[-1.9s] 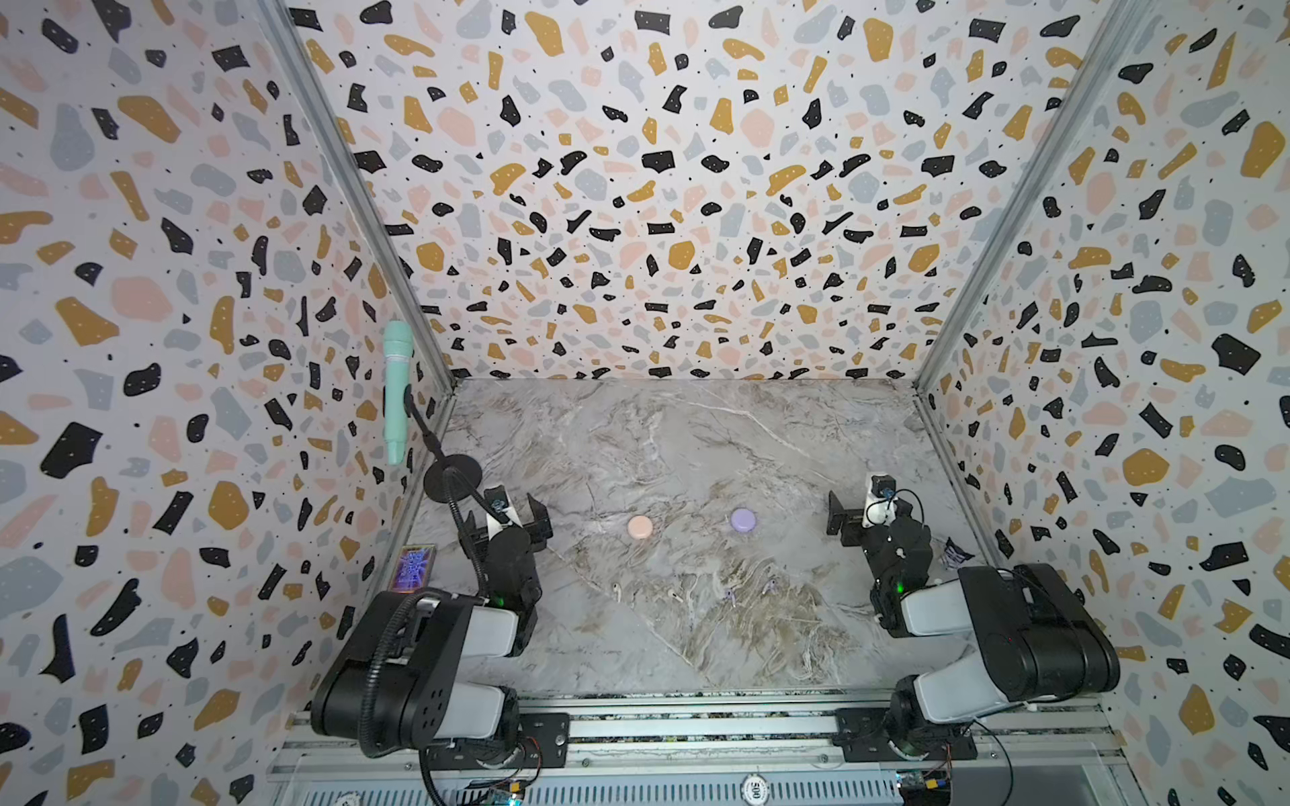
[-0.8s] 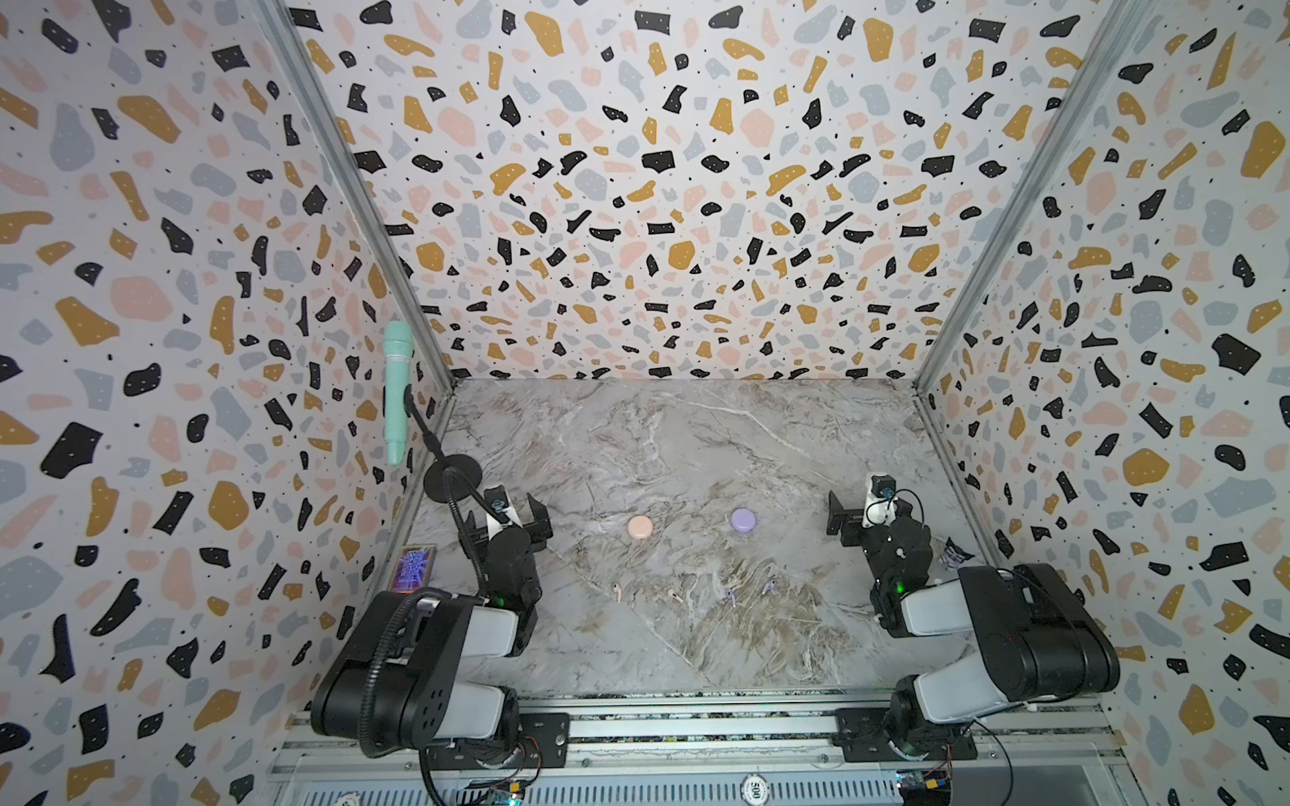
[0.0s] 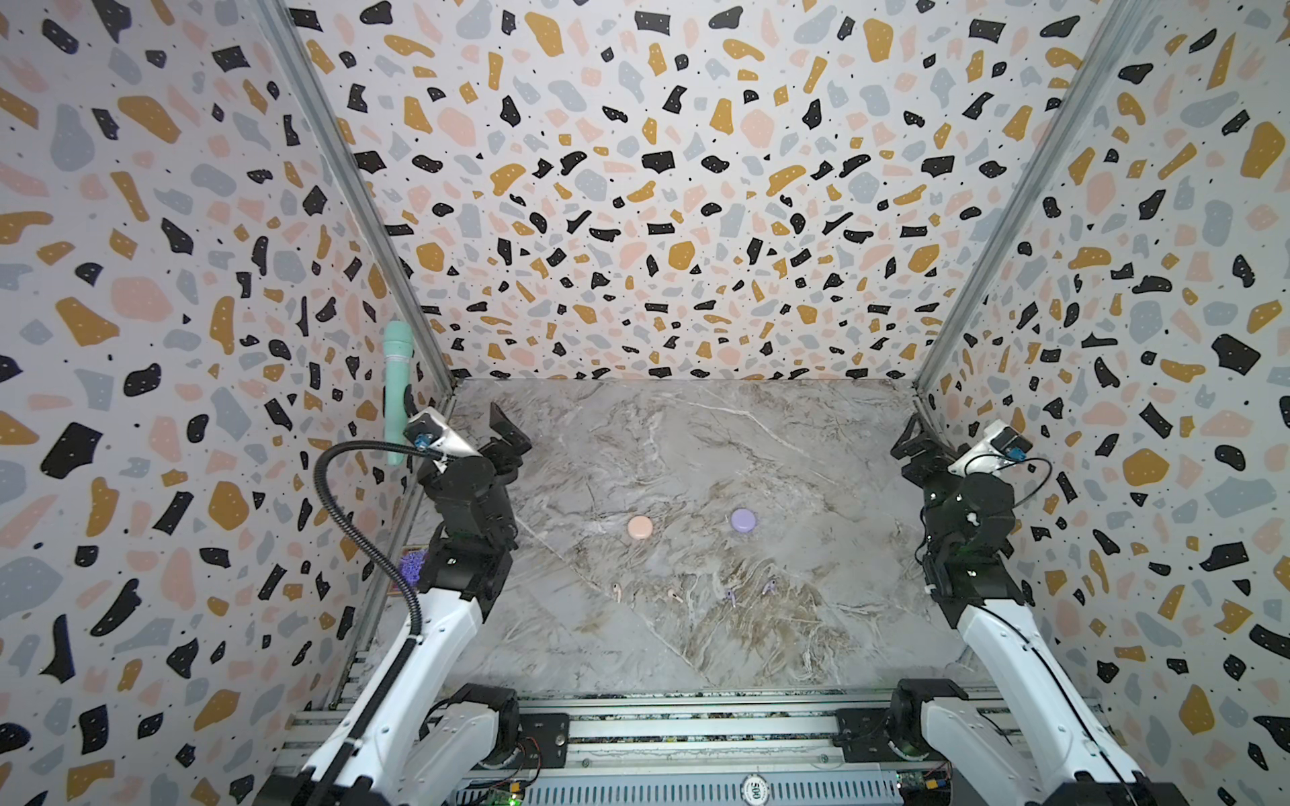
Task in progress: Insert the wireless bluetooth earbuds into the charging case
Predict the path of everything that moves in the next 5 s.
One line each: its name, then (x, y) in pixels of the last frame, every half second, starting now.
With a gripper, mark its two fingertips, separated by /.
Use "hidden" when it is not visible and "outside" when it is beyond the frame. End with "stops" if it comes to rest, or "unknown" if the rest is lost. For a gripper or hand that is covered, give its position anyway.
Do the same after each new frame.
left gripper: (427, 417)/(494, 403) (448, 465)/(508, 455) (490, 500)/(534, 488) (517, 508)/(550, 498) (513, 507)/(544, 497) (507, 506)/(539, 496) (506, 506)/(538, 496) (506, 506)/(538, 496) (506, 506)/(538, 496) (525, 514)/(550, 502) (544, 522)/(562, 508)
right gripper: (913, 413)/(974, 435) (859, 437)/(907, 461) (766, 500)/(794, 494) (731, 534)/(751, 514) (684, 554)/(690, 522) (641, 555)/(639, 521) (619, 552)/(615, 518) (621, 544)/(617, 512) stops

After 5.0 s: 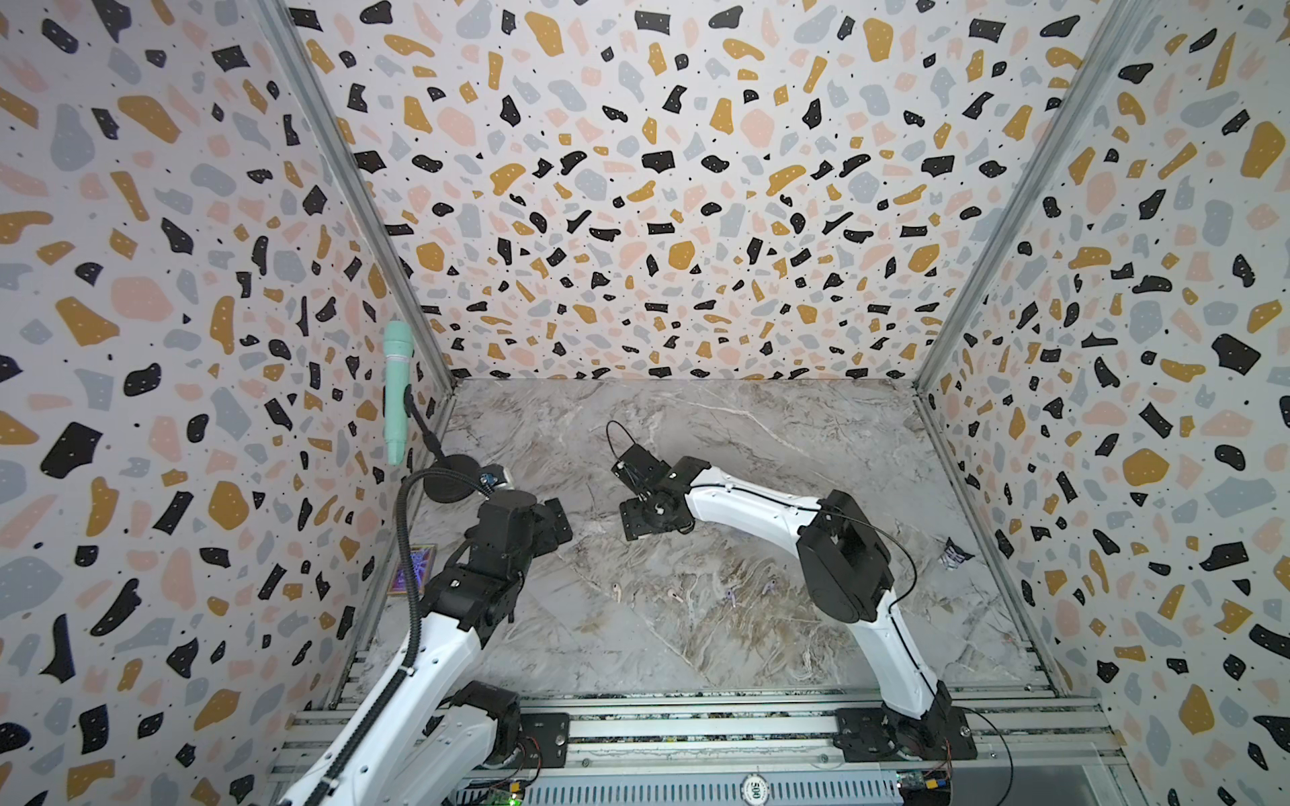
pink round charging case: hidden (641, 526) hidden hidden hidden hidden hidden (635, 522) (645, 544) (653, 558) (655, 558)
left gripper: (544, 522)/(562, 508) (615, 546)/(611, 514) (651, 534)/(651, 508) (649, 536)/(649, 511) (646, 537)/(646, 514) (645, 536)/(645, 514) (643, 530)/(643, 508) (643, 530)/(633, 512) (654, 553)/(638, 538) (662, 566)/(647, 552) (663, 566)/(649, 552)
right gripper: (629, 538)/(625, 506) (667, 514)/(665, 480) (685, 512)/(683, 476) (692, 506)/(691, 470) (699, 501)/(699, 465) (707, 500)/(705, 465) (718, 507)/(710, 476) (713, 516)/(727, 493) (692, 539)/(718, 516) (675, 565)/(685, 539) (667, 574)/(667, 550)

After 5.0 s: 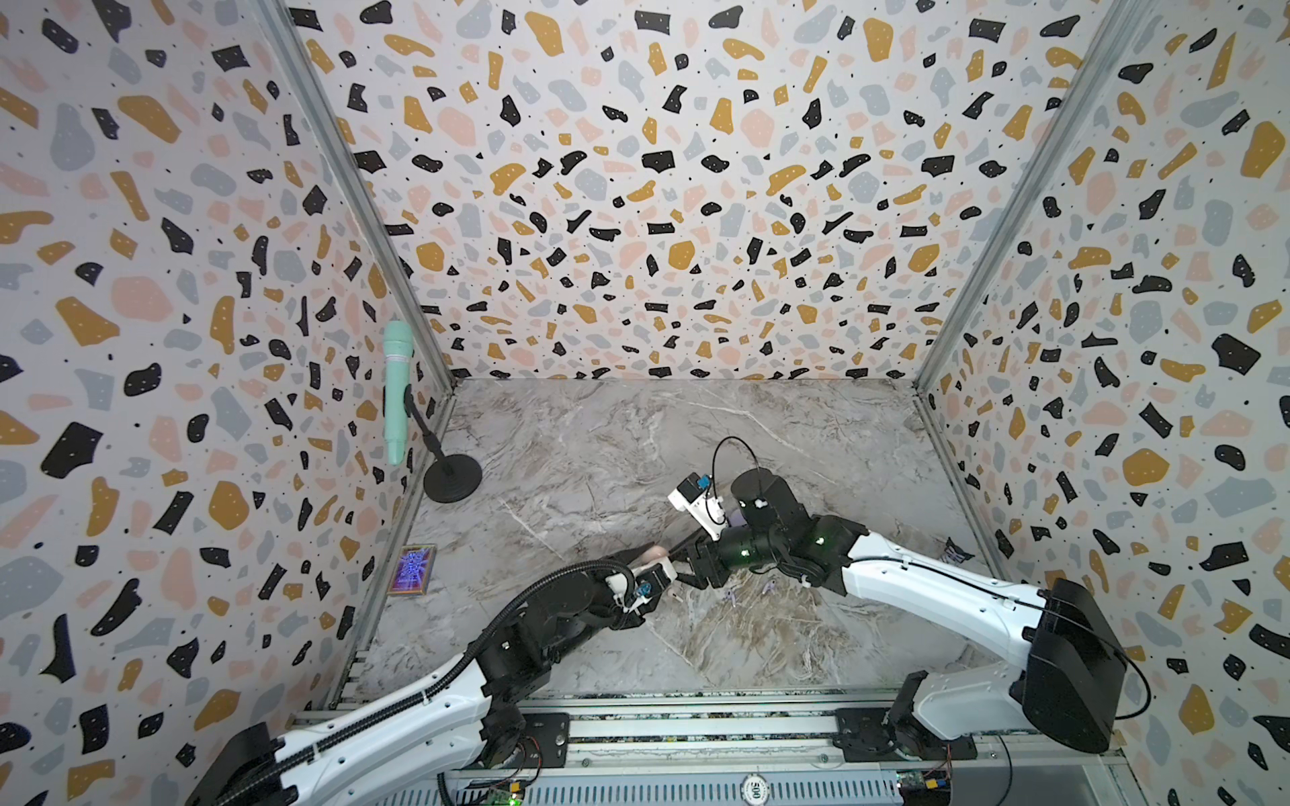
pink round charging case: (655, 558) (655, 558) (655, 556) (679, 544) (694, 544) (694, 560) (692, 569) stops
left gripper: (663, 566)/(649, 552) (663, 566)/(649, 552) (665, 568)/(647, 550) (681, 582)/(648, 534) (695, 609)/(660, 535) (696, 613)/(671, 550) (695, 597)/(674, 555) (700, 595)/(682, 558) stops
right gripper: (667, 574)/(667, 550) (663, 570)/(663, 550) (661, 566)/(661, 550) (683, 554)/(686, 539) (696, 555)/(702, 540) (697, 571)/(703, 555) (696, 580)/(702, 563) stops

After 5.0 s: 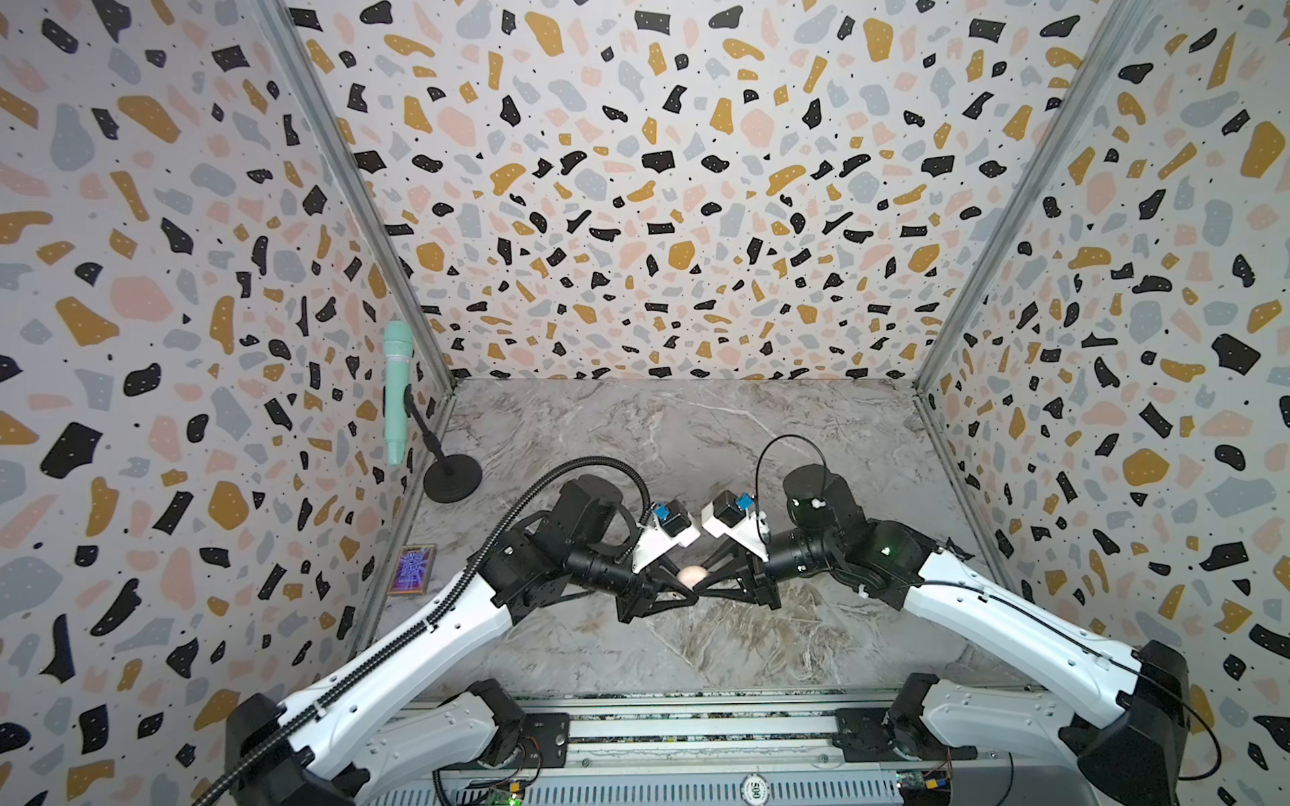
pink round charging case: (691, 576) (696, 566) (695, 560) (685, 567) (674, 557) (676, 565) (680, 575) (683, 578) (682, 577) (676, 571) (671, 566)
left gripper: (699, 594)/(685, 566) (701, 583)/(690, 560) (703, 576)/(691, 560) (693, 581)/(681, 565) (683, 569)/(670, 555) (684, 577)/(672, 563) (688, 587)/(676, 573) (689, 590)/(677, 576) (689, 590)/(676, 576) (684, 585)/(671, 572) (680, 581)/(666, 568)
right gripper: (693, 588)/(699, 570) (690, 593)/(703, 552) (712, 572)/(730, 508) (722, 579)/(745, 514) (707, 592)/(736, 526) (687, 596)/(713, 544) (689, 591)/(700, 556) (693, 592)/(695, 562) (695, 589)/(697, 559) (700, 584)/(713, 544) (706, 579)/(730, 529)

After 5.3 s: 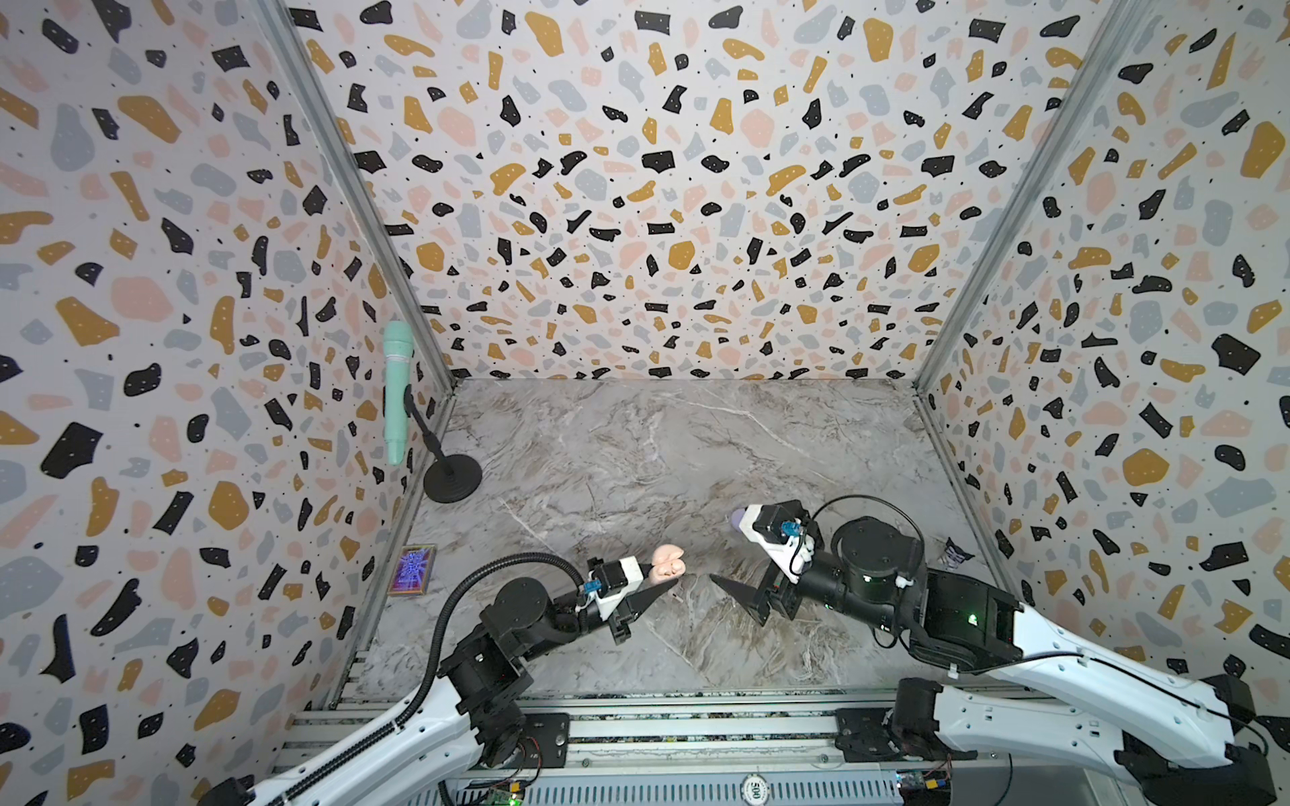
pink round charging case: (667, 562) (648, 556) (628, 553) (610, 550) stops
left gripper: (677, 578)/(663, 566) (660, 571)/(644, 561) (641, 567)/(625, 560) (626, 564)/(608, 558) stops
right gripper: (709, 576)/(740, 520) (704, 571)/(731, 521) (692, 581)/(714, 535) (678, 593)/(697, 549) (670, 596)/(688, 555) (663, 602)/(679, 560) (657, 617)/(671, 570) (654, 625)/(666, 578) (650, 630)/(663, 584) (647, 628)/(660, 586) (649, 607)/(653, 574)

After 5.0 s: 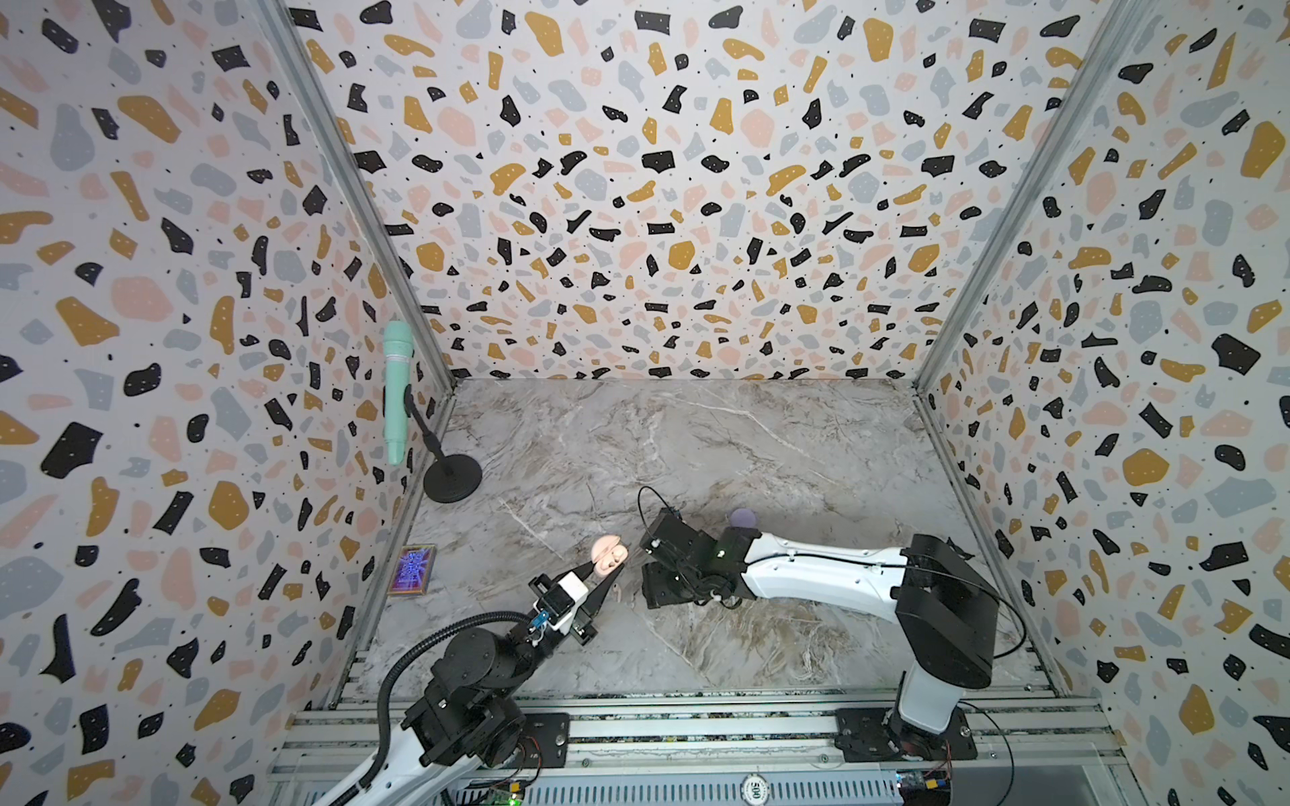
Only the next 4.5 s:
right gripper: (649, 607)/(653, 574) (655, 606)/(667, 584) (658, 601)/(677, 589) (661, 598)/(679, 591) (665, 597)/(679, 592) (667, 596)/(679, 592) (667, 596)/(678, 592) (667, 596)/(677, 592) (668, 599)/(678, 595) (675, 607)/(685, 602)

